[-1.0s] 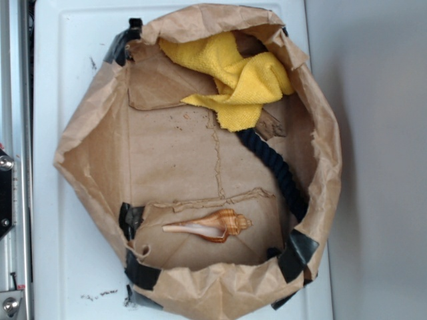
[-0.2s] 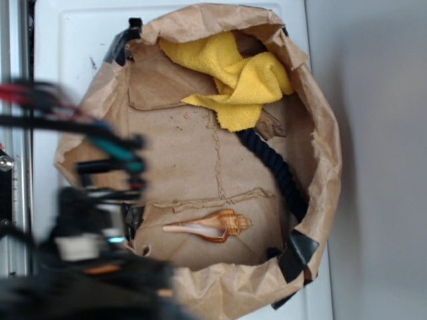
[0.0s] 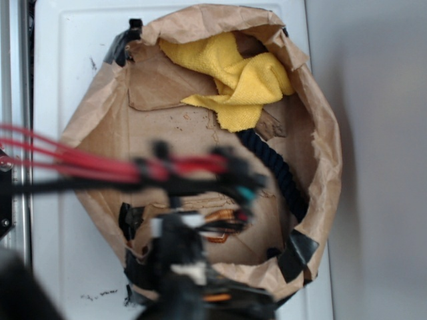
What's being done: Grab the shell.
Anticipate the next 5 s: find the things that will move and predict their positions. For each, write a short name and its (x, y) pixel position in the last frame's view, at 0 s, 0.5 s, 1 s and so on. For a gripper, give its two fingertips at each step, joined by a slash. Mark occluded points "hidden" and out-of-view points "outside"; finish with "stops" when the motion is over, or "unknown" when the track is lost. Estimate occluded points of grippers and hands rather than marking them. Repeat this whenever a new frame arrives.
black robot gripper: (190, 253)/(193, 317) (235, 189)/(235, 272) (223, 147)/(223, 233) (187, 168)/(185, 252) (150, 190)/(147, 270) (149, 190)/(146, 270) (183, 199)/(180, 270) (191, 195)/(188, 265) (199, 192)/(197, 260) (202, 194)/(201, 254) (204, 203)/(205, 243)

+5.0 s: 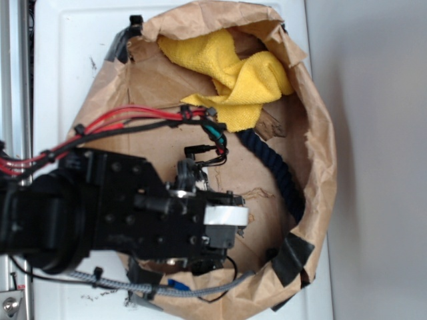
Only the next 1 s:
black robot gripper: (204, 203)/(205, 243) (217, 213)/(219, 237) (220, 213)/(222, 239)

